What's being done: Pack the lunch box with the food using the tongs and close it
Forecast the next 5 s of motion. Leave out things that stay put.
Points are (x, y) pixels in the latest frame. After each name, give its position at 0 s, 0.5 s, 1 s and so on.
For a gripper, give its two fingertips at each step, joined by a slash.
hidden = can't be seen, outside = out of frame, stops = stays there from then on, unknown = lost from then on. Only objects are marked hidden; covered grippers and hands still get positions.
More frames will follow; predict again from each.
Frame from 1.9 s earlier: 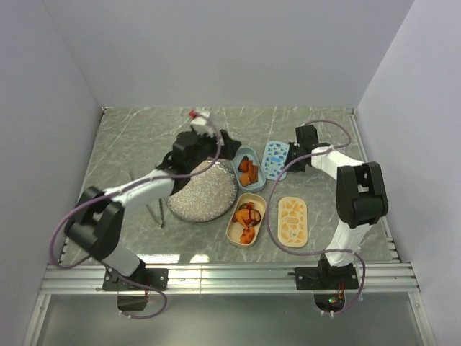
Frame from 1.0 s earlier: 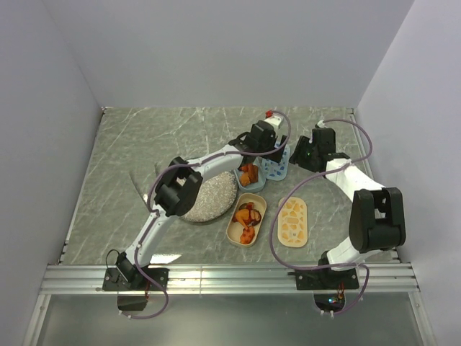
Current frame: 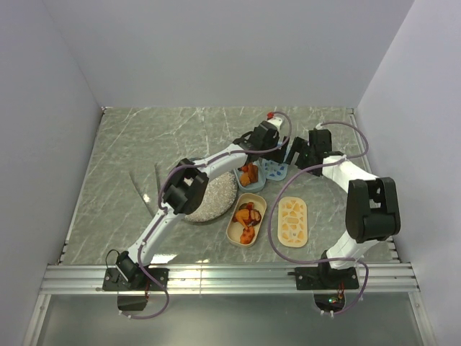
robot's left gripper: (264, 151)/(283, 158) (269, 155)/(288, 163) (261, 149)/(281, 156) (253, 146)/(273, 152) (264, 153)/(283, 159) (264, 156)/(285, 160) (265, 158)/(286, 158) (268, 161)/(289, 161) (269, 162)/(289, 161) (266, 163)/(274, 162) (265, 163)/(265, 163)
robot's right gripper: (287, 161)/(307, 170) (290, 164)/(310, 173) (290, 164)/(310, 172) (290, 164)/(310, 172) (289, 164)/(309, 173) (289, 166)/(309, 174) (288, 163)/(308, 171) (285, 168)/(303, 177) (286, 169)/(303, 178) (304, 167)/(313, 173) (306, 173)/(306, 173)

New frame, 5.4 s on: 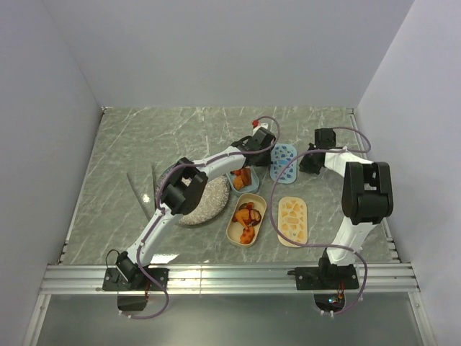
robot's left gripper: (269, 164)/(269, 164) (271, 165)/(271, 165) (274, 171)/(274, 171) (273, 172)/(273, 172) (274, 173)/(274, 173) (275, 175)/(275, 175) (271, 173)/(274, 173) (268, 172)/(278, 171) (270, 172)/(279, 171) stops

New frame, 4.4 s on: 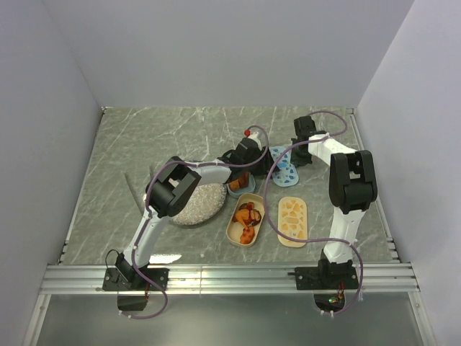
blue patterned lid: (284, 167) (284, 167) (291, 168) (297, 169) (297, 169) (297, 169) (297, 169) (296, 170) stops
robot's left gripper: (270, 172)/(279, 171) (272, 172)/(280, 171) (277, 175)/(285, 175) (298, 179)/(304, 180) (284, 177)/(292, 179) (278, 175)/(294, 177) (280, 177)/(297, 179) (279, 176)/(296, 177) (277, 175)/(293, 175) (276, 175)/(292, 175) (282, 175)/(298, 177)
robot's right gripper: (295, 166)/(295, 166) (296, 166)/(296, 166) (297, 163)/(297, 163) (279, 166)/(279, 166) (292, 162)/(292, 162) (302, 165)/(302, 165) (306, 162)/(306, 162) (303, 163)/(303, 163) (300, 163)/(300, 163) (298, 163)/(298, 163) (292, 163)/(292, 163)

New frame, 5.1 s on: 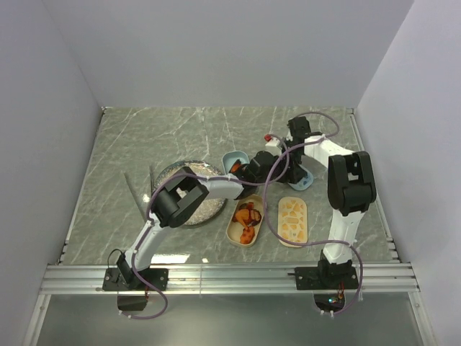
blue patterned lid: (295, 172) (295, 172) (295, 172) (294, 172) (289, 171) (281, 170) (279, 172) (277, 173) (275, 174) (276, 175) (280, 176)
robot's left gripper: (291, 170)/(306, 173) (287, 169)/(302, 174) (278, 164)/(298, 168) (280, 180)/(299, 184) (276, 178)/(293, 181) (269, 170)/(285, 170) (270, 170)/(286, 170) (268, 170)/(283, 170) (268, 168)/(282, 167) (269, 169)/(279, 168) (284, 172)/(288, 171)
robot's right gripper: (282, 167)/(282, 167) (284, 169)/(284, 169) (293, 159)/(306, 163) (298, 165)/(314, 171) (290, 168)/(304, 173) (281, 176)/(293, 180) (282, 175)/(294, 180) (277, 177)/(288, 182) (270, 179)/(278, 184) (272, 182)/(282, 188) (273, 181)/(283, 187)

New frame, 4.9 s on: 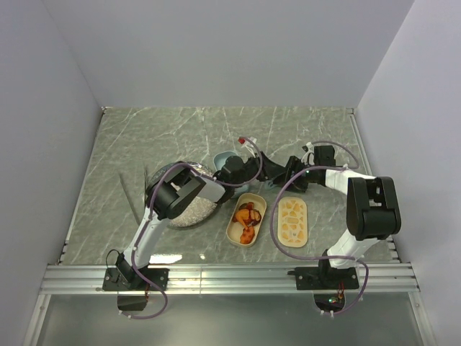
blue patterned lid: (279, 176) (286, 174) (297, 172) (314, 159) (291, 157) (267, 155) (245, 154) (244, 165) (242, 174) (242, 170) (242, 165)
robot's left gripper: (284, 172)/(288, 171) (287, 170)/(293, 170) (295, 172)/(296, 172) (306, 162)/(307, 163) (304, 159)/(306, 160) (258, 166)/(260, 167) (237, 152)/(239, 153) (230, 166)/(230, 166) (234, 174)/(235, 173) (233, 170)/(234, 169) (235, 166)/(236, 165)
robot's right gripper: (273, 181)/(283, 187) (278, 179)/(289, 185) (286, 181)/(298, 188) (299, 170)/(314, 176) (306, 169)/(324, 175) (299, 152)/(316, 155) (288, 155)/(302, 156) (268, 159)/(272, 158) (258, 161)/(262, 160) (254, 165)/(259, 166) (249, 167)/(253, 168)

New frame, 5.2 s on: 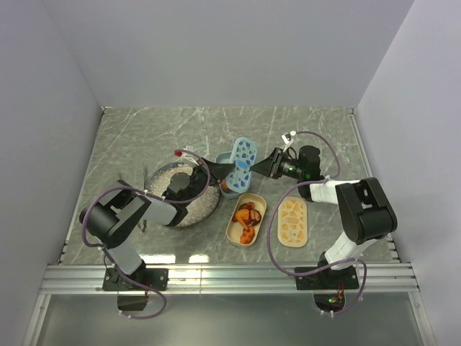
robot's left gripper: (234, 166)/(235, 165) (231, 171)/(232, 170) (229, 175)/(230, 174) (225, 175)/(229, 174) (220, 168)/(223, 168) (219, 169)/(222, 168) (234, 169)/(244, 168) (238, 173)/(248, 171) (232, 174)/(244, 172) (236, 171)/(248, 169) (243, 172)/(244, 172)
robot's right gripper: (250, 167)/(252, 168) (249, 168)/(251, 169) (247, 165)/(248, 166) (243, 160)/(243, 160) (242, 160)/(243, 160) (249, 162)/(254, 163) (253, 166)/(258, 167) stops

